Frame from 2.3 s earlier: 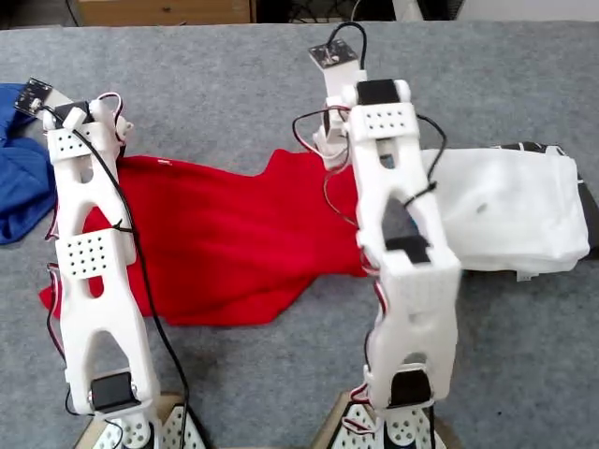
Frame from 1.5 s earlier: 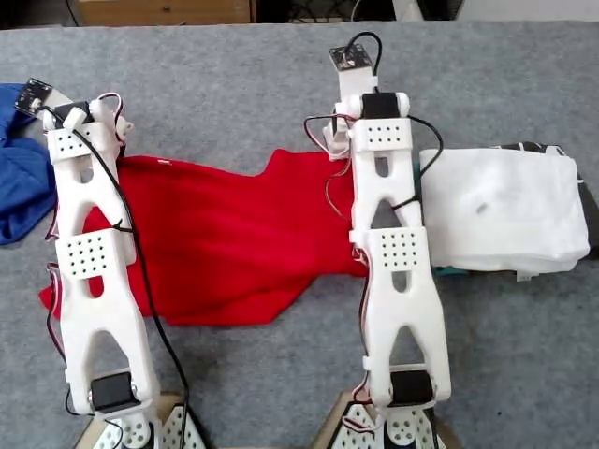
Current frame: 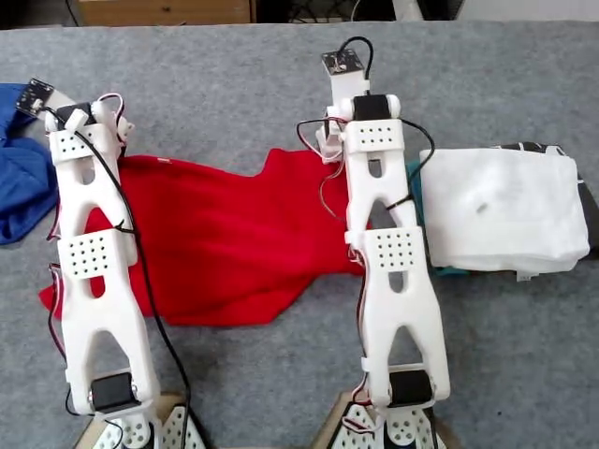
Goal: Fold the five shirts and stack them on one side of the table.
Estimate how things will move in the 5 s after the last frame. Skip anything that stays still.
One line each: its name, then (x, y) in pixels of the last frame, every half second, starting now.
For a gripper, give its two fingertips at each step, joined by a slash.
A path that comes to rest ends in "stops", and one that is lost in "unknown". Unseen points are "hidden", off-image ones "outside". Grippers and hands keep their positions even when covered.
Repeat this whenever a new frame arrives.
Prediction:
red shirt: (213, 234) (211, 190) (209, 147) (274, 178) (277, 221) (240, 225) (225, 220) (210, 215) (204, 223) (202, 228) (202, 230)
left gripper: (97, 165)/(104, 159) outside outside outside outside outside outside (45, 166)/(51, 161) (59, 245)/(66, 239) (65, 280)/(73, 275) (53, 283)/(72, 273)
right gripper: (354, 166)/(361, 165) (371, 102)/(379, 100) (388, 37)/(397, 35) outside (442, 9)/(453, 6) (413, 34)/(423, 29) (365, 74)/(374, 68) (316, 114)/(325, 108) (328, 204)/(337, 197) (337, 268)/(346, 260) (336, 285)/(350, 273)

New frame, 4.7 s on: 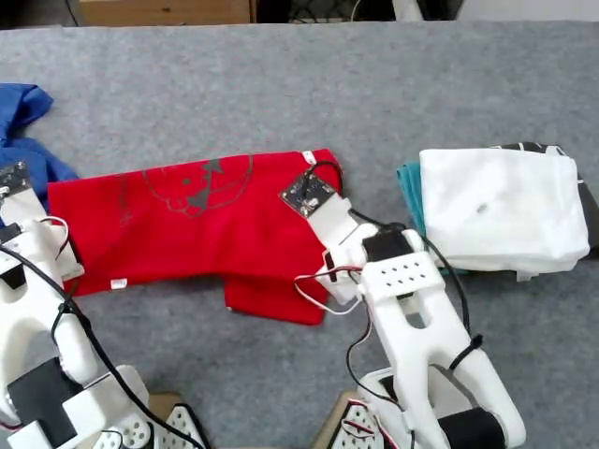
left gripper: (66, 283)/(73, 278) (45, 283)/(72, 269) (13, 237)/(30, 228) (50, 238)/(61, 230) (52, 240)/(62, 233) stops
right gripper: (340, 286)/(348, 279) (333, 283)/(351, 268) (292, 267)/(308, 252) (269, 290)/(283, 275) (262, 321)/(273, 301) (269, 271)/(285, 254) (248, 319)/(259, 298) (293, 289)/(309, 268) (306, 313)/(321, 293) (296, 317)/(306, 294) (283, 334)/(286, 305)

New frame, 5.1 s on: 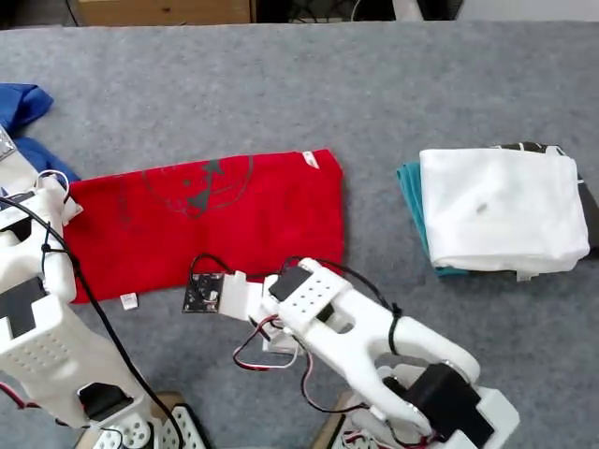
red shirt: (202, 230) (202, 235) (202, 235) (196, 230) (191, 227) stops
right gripper: (281, 338)/(283, 308) (278, 324)/(280, 311) (278, 295)/(280, 285) (274, 246)/(276, 236) (261, 210)/(262, 201) (266, 204)/(270, 194) (276, 204)/(284, 194) (291, 203)/(302, 192) (279, 209)/(289, 199) (235, 229)/(244, 217) (232, 226)/(242, 215)

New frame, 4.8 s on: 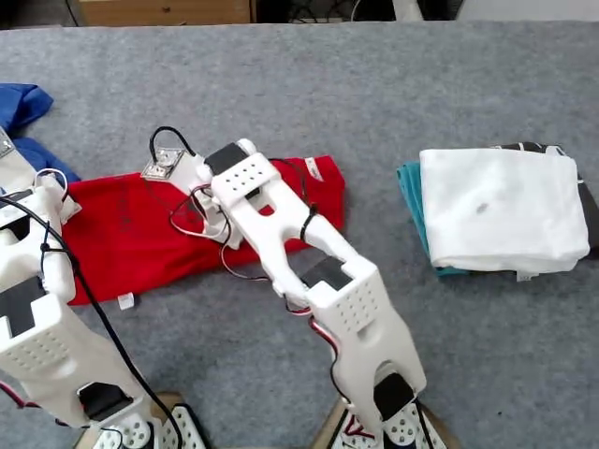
left gripper: (52, 241)/(62, 235) (52, 241)/(62, 235) (52, 241)/(62, 235) (51, 242)/(60, 236) (40, 248)/(49, 242) outside outside (23, 239)/(67, 235) (40, 239)/(87, 238) (52, 234)/(66, 238) (90, 199)/(97, 198)
right gripper: (228, 235)/(238, 224) (239, 212)/(249, 202) (249, 190)/(260, 180) (309, 177)/(322, 169) (343, 203)/(356, 195) (354, 226)/(368, 220) (364, 243)/(378, 239) (373, 243)/(387, 240) (359, 242)/(373, 238) (361, 234)/(375, 229) (393, 196)/(407, 193)

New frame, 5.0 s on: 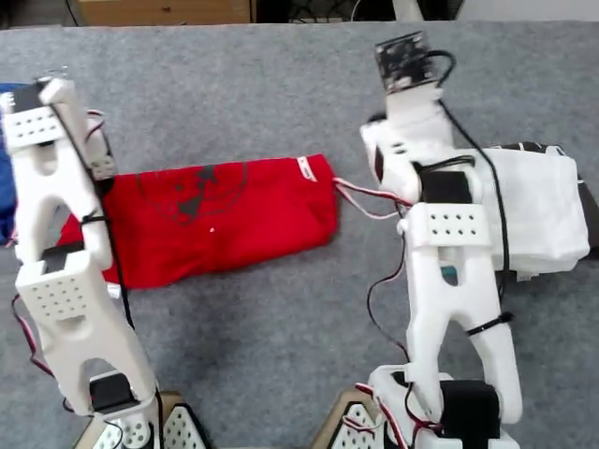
red shirt: (198, 222) (215, 219) (244, 213) (258, 210) (267, 209) (276, 208) stops
left gripper: (90, 199)/(97, 198) (152, 202)/(159, 203) (239, 198)/(247, 200) (240, 178)/(251, 180) (217, 156)/(233, 157) (194, 133)/(215, 135) (172, 179)/(186, 176) (157, 181)/(169, 177) (169, 189)/(179, 185) (176, 194)/(185, 190) (162, 194)/(171, 190)
right gripper: (393, 196)/(407, 193) (429, 183)/(443, 182) (448, 180)/(463, 180) (440, 182)/(455, 181) (428, 186)/(443, 183) (416, 189)/(431, 184) (335, 209)/(347, 202) (333, 196)/(344, 190) (346, 194)/(358, 189) (358, 184)/(369, 179) (370, 188)/(381, 183)

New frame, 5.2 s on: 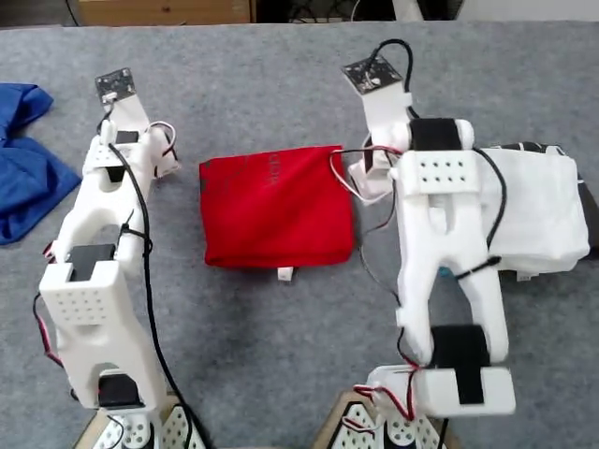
red shirt: (277, 209) (277, 209) (275, 208) (273, 207) (283, 197) (311, 174) (426, 163) (496, 187) (500, 199) stops
blue shirt: (22, 165) (22, 165) (22, 165) (22, 165) (22, 165) (22, 165) (22, 165) (22, 165) (22, 165) (30, 165) (38, 165)
left gripper: (153, 195)/(163, 190) (97, 194)/(107, 187) (97, 193)/(106, 187) (97, 193)/(106, 186) (96, 193)/(106, 186) (96, 193)/(106, 186) (96, 193)/(106, 186) (96, 193)/(106, 186) (65, 186)/(81, 178) (66, 171)/(79, 164) (67, 157)/(77, 151)
right gripper: (375, 196)/(387, 191) (333, 236)/(365, 233) (326, 230)/(349, 229) (319, 225)/(333, 224) (325, 210)/(334, 210) (352, 181)/(361, 182) (449, 160)/(458, 163) (556, 205)/(563, 210) (565, 207)/(580, 217) (522, 187)/(541, 196) (479, 167)/(502, 174)

